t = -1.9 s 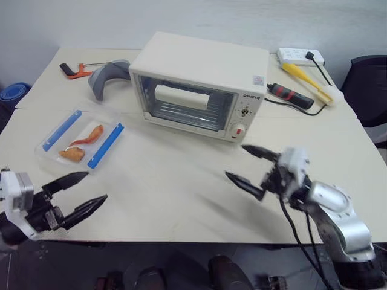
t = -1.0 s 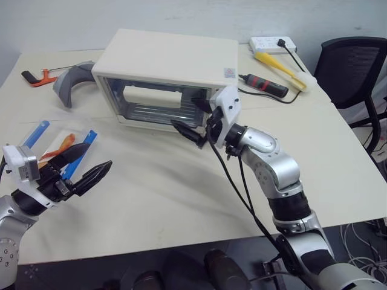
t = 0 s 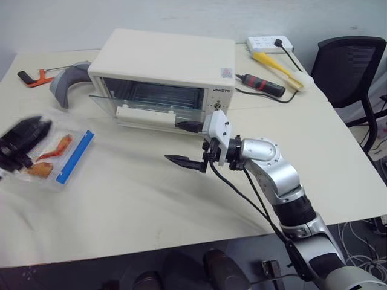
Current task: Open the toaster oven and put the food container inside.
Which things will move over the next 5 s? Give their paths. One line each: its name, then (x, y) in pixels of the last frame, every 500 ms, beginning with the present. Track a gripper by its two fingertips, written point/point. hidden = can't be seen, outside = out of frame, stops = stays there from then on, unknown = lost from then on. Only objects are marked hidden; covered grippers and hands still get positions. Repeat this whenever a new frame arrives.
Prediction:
clear food container with blue clips: (53, 150) (46, 154) (43, 155) (52, 150) (52, 150) (51, 151) (49, 153) (52, 151) (64, 145) (66, 144) (69, 143)
glass toaster oven door with white handle: (149, 113) (144, 107) (142, 106) (152, 104) (152, 104) (149, 110) (145, 119) (147, 134) (165, 149) (167, 149) (169, 148)
left gripper: (42, 117)/(51, 121) (80, 93)/(83, 95) (84, 111)/(89, 116) (67, 125)/(81, 136) (69, 127)/(84, 138) (81, 118)/(92, 127) (96, 108)/(102, 113) (110, 114)/(111, 117) (121, 156)/(122, 157) (75, 188)/(75, 194) (7, 212)/(5, 224)
right gripper: (175, 125)/(164, 156) (171, 129)/(164, 162) (176, 126)/(168, 157) (165, 107)/(152, 136) (178, 111)/(164, 136) (174, 117)/(162, 146) (171, 130)/(162, 163) (179, 149)/(176, 183) (232, 169)/(227, 199) (234, 157)/(227, 190) (227, 143)/(218, 177)

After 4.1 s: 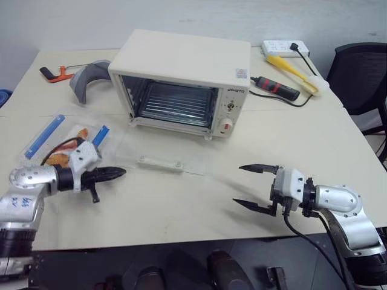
clear food container with blue clips: (65, 144) (67, 144) (70, 143) (77, 140) (69, 139) (65, 138) (63, 141) (66, 145) (83, 117) (164, 139) (170, 139)
glass toaster oven door with white handle: (166, 150) (167, 149) (170, 148) (177, 148) (168, 148) (162, 149) (161, 148) (162, 148) (168, 148) stops
left gripper: (125, 170)/(126, 172) (57, 194)/(56, 202) (3, 209)/(1, 220) (5, 188)/(5, 192) (47, 158)/(23, 174) (53, 149)/(33, 164) (52, 159)/(40, 166) (37, 155)/(35, 158) (48, 121)/(46, 124) (130, 132)/(128, 135) (131, 120)/(129, 123)
right gripper: (239, 167)/(233, 199) (232, 153)/(224, 186) (224, 143)/(217, 178) (215, 146)/(211, 187) (203, 149)/(202, 192) (206, 152)/(202, 194) (207, 146)/(201, 187) (212, 145)/(205, 184) (232, 149)/(223, 184) (242, 151)/(229, 184) (241, 161)/(229, 189)

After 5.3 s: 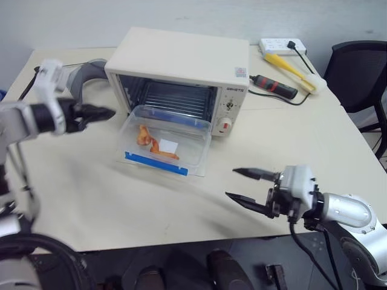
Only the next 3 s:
clear food container with blue clips: (166, 140) (173, 138) (167, 112) (166, 102) (164, 97) (160, 97) (156, 97)
glass toaster oven door with white handle: (163, 150) (171, 149) (164, 150) (160, 151) (158, 151) (155, 150) (150, 112)
left gripper: (115, 112)/(113, 115) (141, 175)/(141, 178) (160, 139)/(161, 141) (162, 120)/(163, 123) (135, 139)/(137, 141) (86, 155)/(92, 161) (75, 138)/(90, 156)
right gripper: (232, 170)/(226, 193) (193, 182)/(193, 184) (203, 139)/(203, 141) (202, 132)/(202, 134) (225, 154)/(225, 156) (202, 159)/(202, 161) (197, 118)/(197, 120)

